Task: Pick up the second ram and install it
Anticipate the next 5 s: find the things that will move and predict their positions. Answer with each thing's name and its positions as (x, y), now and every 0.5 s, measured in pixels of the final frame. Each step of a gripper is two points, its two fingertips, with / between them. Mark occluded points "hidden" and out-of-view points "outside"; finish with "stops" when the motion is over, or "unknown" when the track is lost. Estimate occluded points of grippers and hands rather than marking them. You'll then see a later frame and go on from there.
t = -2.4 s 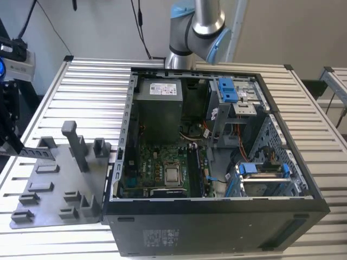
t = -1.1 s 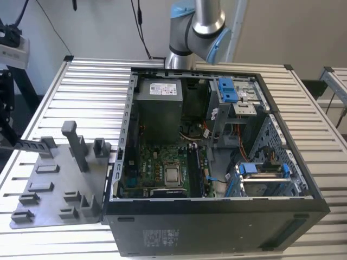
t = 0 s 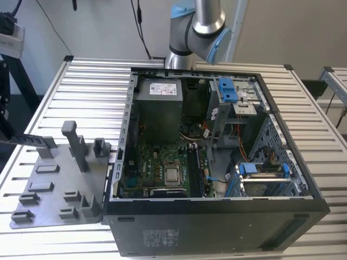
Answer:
RAM stick with white label: (11, 138) (8, 133) (4, 129) (1, 123) (0, 118) (0, 114) (0, 112) (0, 112) (7, 111) (15, 111) (24, 111)
black two-finger gripper: (8, 139)/(10, 136) (4, 134)/(6, 131) (1, 129)/(3, 127) outside outside outside outside outside (4, 110)/(6, 108) (10, 110)/(12, 108) (20, 110)/(22, 108)

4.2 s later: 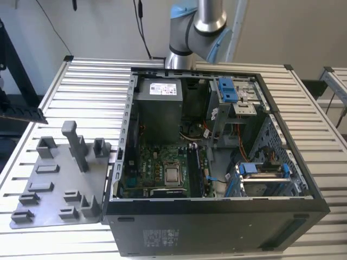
RAM stick with white label: (10, 111) (19, 111) (29, 111) (40, 111) (51, 111) (61, 111) (69, 111) (77, 111) (84, 111) (91, 111) (97, 111)
black two-finger gripper: (4, 110)/(6, 108) (14, 110)/(16, 108) (24, 110)/(26, 108) (35, 110)/(37, 108) (46, 110)/(48, 108) (56, 110)/(58, 108) (65, 110)/(67, 108) (73, 110)/(75, 108) (80, 110)/(82, 108) (87, 110)/(89, 108) (94, 110)/(96, 108)

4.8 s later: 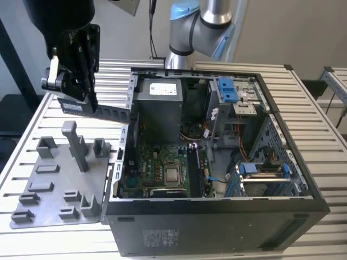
RAM stick with white label: (95, 111) (101, 111) (107, 111) (113, 111) (120, 111) (128, 111) (135, 111) (142, 111) (149, 111) (157, 111) (164, 111)
black two-finger gripper: (91, 110)/(93, 108) (97, 110)/(99, 108) (103, 110)/(105, 108) (110, 110)/(112, 108) (117, 110)/(119, 108) (124, 110)/(126, 108) (131, 110)/(132, 108) (138, 110)/(140, 108) (146, 110)/(147, 108) (153, 110)/(155, 108) (161, 110)/(162, 108)

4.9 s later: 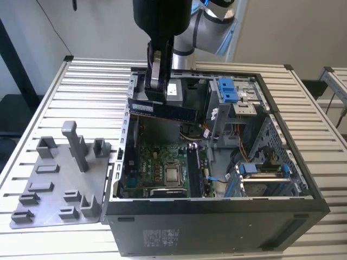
RAM stick with white label: (163, 111) (169, 111) (176, 111) (182, 111) (186, 111) (193, 111) (198, 111) (203, 111) stops
black two-finger gripper: (159, 110)/(160, 108) (166, 110)/(167, 108) (172, 110)/(173, 108) (179, 110)/(180, 108) (183, 110)/(184, 108) (190, 110)/(191, 108) (196, 110)/(196, 108) (201, 110)/(201, 108) stops

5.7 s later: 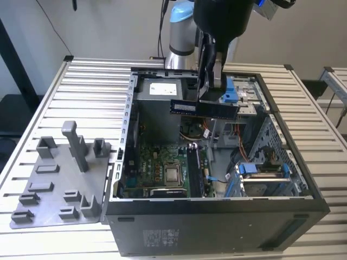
RAM stick with white label: (204, 109) (203, 104) (201, 99) (200, 94) (199, 89) (198, 85) (198, 81) (197, 79) stops
black two-finger gripper: (203, 109)/(203, 106) (202, 104)/(202, 101) (200, 99)/(200, 96) (199, 93)/(199, 91) (198, 88)/(198, 85) (197, 84)/(197, 81) (196, 81)/(196, 78) (196, 78)/(196, 75) stops

